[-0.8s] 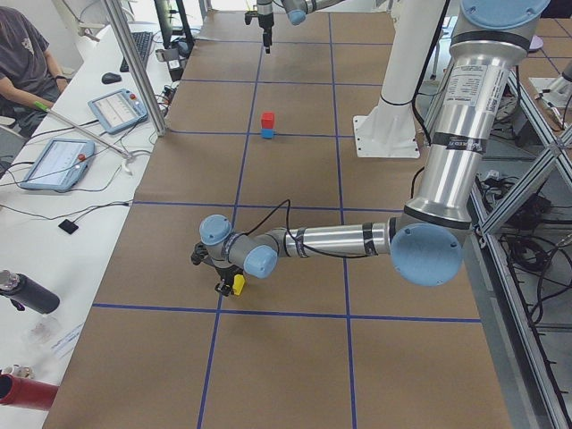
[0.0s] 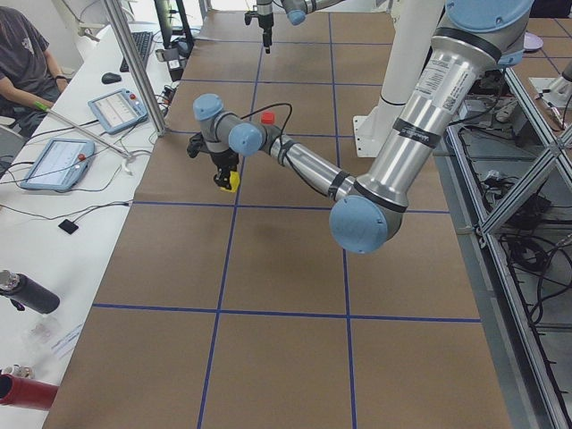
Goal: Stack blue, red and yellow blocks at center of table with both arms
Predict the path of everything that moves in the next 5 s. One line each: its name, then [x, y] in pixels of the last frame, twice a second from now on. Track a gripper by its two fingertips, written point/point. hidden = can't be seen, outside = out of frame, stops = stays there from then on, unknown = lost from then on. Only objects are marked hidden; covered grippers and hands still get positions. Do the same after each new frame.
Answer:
yellow block: [231, 181] [245, 144] [259, 111] [268, 111] [267, 111] [266, 111] [265, 111] [265, 111] [265, 111] [265, 111] hidden
robot's left gripper: [229, 192]/[235, 181] [258, 134]/[259, 126] [267, 117]/[269, 110] [270, 118]/[271, 110] [267, 117]/[269, 110] [266, 117]/[268, 109] [267, 117]/[269, 110] [267, 118]/[269, 110] [265, 116]/[268, 103] [266, 132]/[271, 117] [254, 200]/[266, 181]

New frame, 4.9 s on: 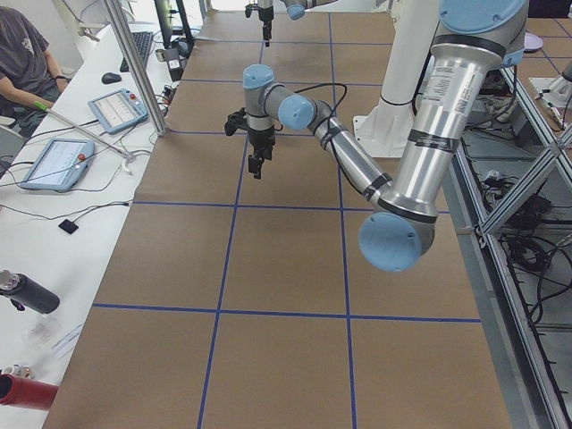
robot's left gripper: [258, 177]/[268, 160] [250, 250]/[263, 225] [247, 286]/[257, 256] [248, 301]/[252, 269] [245, 309]/[249, 277] [242, 303]/[246, 272] [242, 304]/[247, 275] [245, 308]/[253, 279] [247, 302]/[254, 272] [248, 299]/[253, 268] [246, 304]/[251, 273]
robot's right gripper: [269, 49]/[271, 42] [270, 32]/[271, 25] [273, 22]/[274, 16] [276, 20]/[278, 14] [278, 20]/[279, 13] [280, 21]/[281, 14] [283, 15]/[282, 7] stops

